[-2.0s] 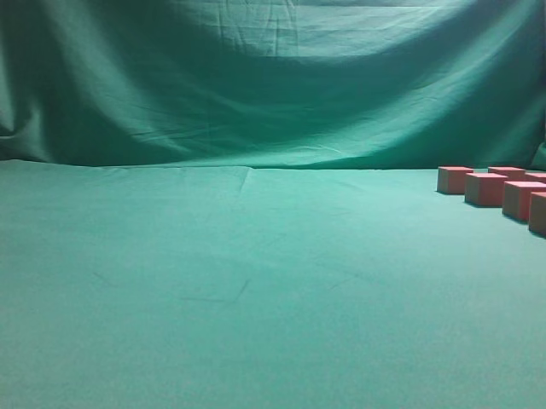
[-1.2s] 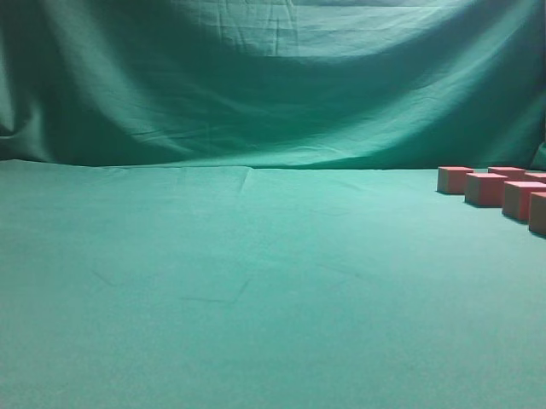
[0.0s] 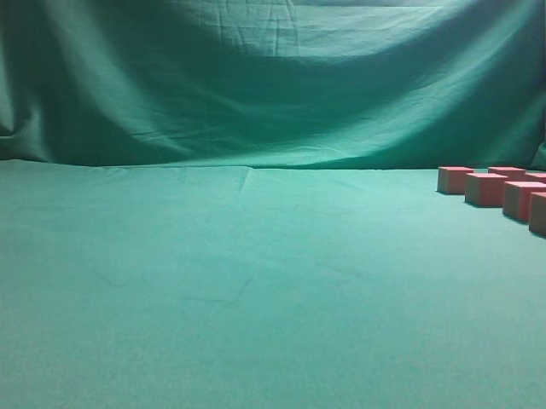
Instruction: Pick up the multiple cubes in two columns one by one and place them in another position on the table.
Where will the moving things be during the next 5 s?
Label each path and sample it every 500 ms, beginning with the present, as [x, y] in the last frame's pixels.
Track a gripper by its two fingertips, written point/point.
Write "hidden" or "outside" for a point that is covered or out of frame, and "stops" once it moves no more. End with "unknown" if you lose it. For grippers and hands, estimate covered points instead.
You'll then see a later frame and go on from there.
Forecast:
pink cube: hidden hidden hidden hidden hidden hidden hidden [428, 52] [350, 137] [341, 181] [337, 190]
black robot gripper: outside outside outside outside outside outside outside [398, 59]/[447, 44] [327, 144]/[363, 132] [320, 188]/[352, 175] [316, 197]/[348, 184]

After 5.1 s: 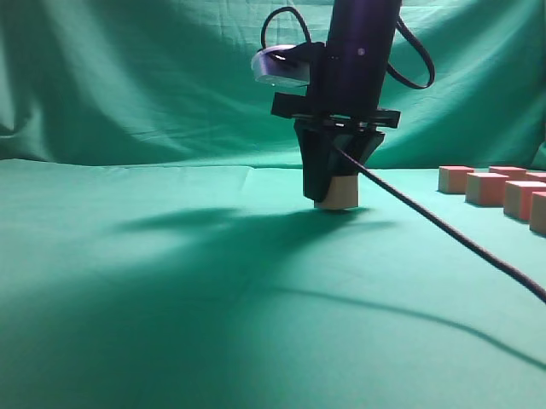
black robot gripper: [315, 199]/[347, 187] [302, 170]/[345, 165] [290, 142]/[343, 143] outside outside outside outside outside outside outside [423, 43]/[452, 28]

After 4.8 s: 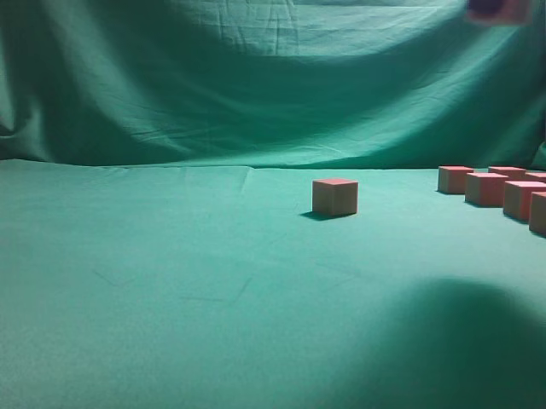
pink cube: [500, 6] [313, 92] [285, 152] [279, 179] [281, 188] [283, 187] [283, 187] stops
black robot gripper: [483, 13]/[515, 0] [302, 105]/[322, 87] [274, 165]/[291, 147] [269, 193]/[286, 174] [271, 201]/[288, 182] [275, 200]/[291, 181] [274, 200]/[291, 181] [266, 196]/[292, 172] [258, 191]/[294, 164] [264, 80]/[304, 67] outside

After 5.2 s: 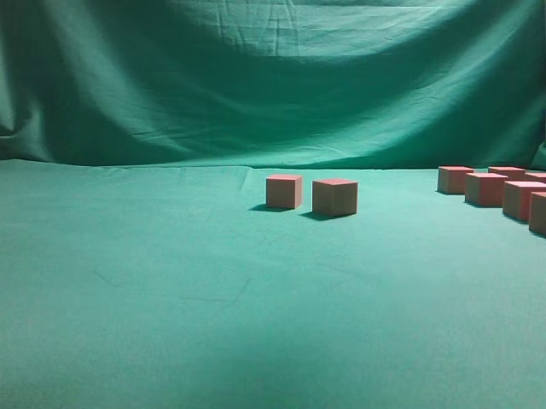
pink cube: [544, 214] [544, 214] [544, 214] [542, 213] [401, 107] [272, 96] [226, 157] [233, 181] [231, 193] stops
black robot gripper: outside outside [520, 192]/[544, 187] [524, 215]/[544, 209] [376, 102]/[421, 93] [248, 95]/[291, 88] [205, 158]/[242, 157] [212, 183]/[248, 181] [207, 196]/[250, 194] [194, 199]/[253, 198] outside

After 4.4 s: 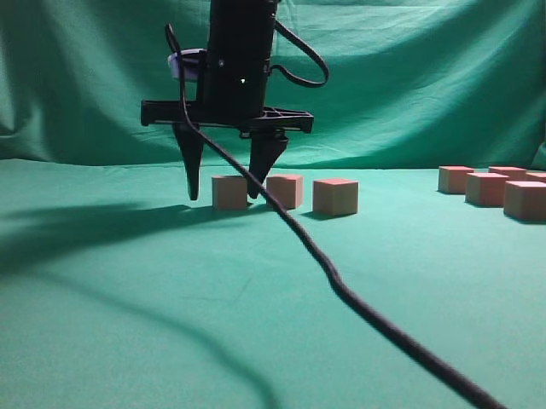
pink cube: hidden hidden hidden hidden hidden hidden hidden hidden [410, 32] [267, 33] [181, 124]
black robot gripper: [194, 199]/[253, 198] outside outside outside outside outside outside outside [385, 26]/[434, 15] [241, 25]/[289, 40] [159, 118]/[205, 130]

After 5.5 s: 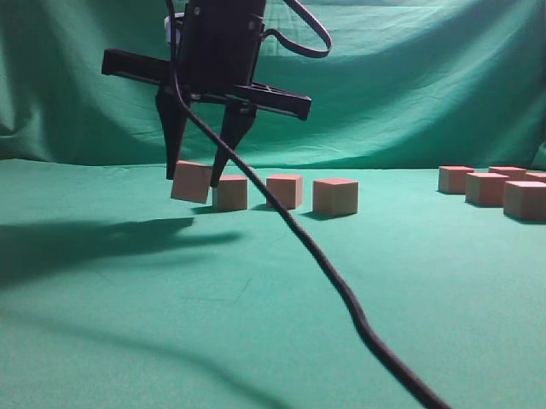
pink cube: [191, 181] [194, 198] [195, 199] stops
pink cube: [526, 201] [526, 201] [526, 201] [526, 201] [526, 201] [526, 201] [526, 201] [526, 201] [526, 201] [526, 198] [524, 182]
black robot gripper: [171, 178]/[213, 187] [173, 194]/[215, 201] [173, 196]/[216, 202] [156, 129]/[218, 142] [139, 62]/[221, 81] outside outside [527, 55]/[544, 53] [508, 127]/[544, 126] [493, 185]/[544, 183] [498, 180]/[543, 175]

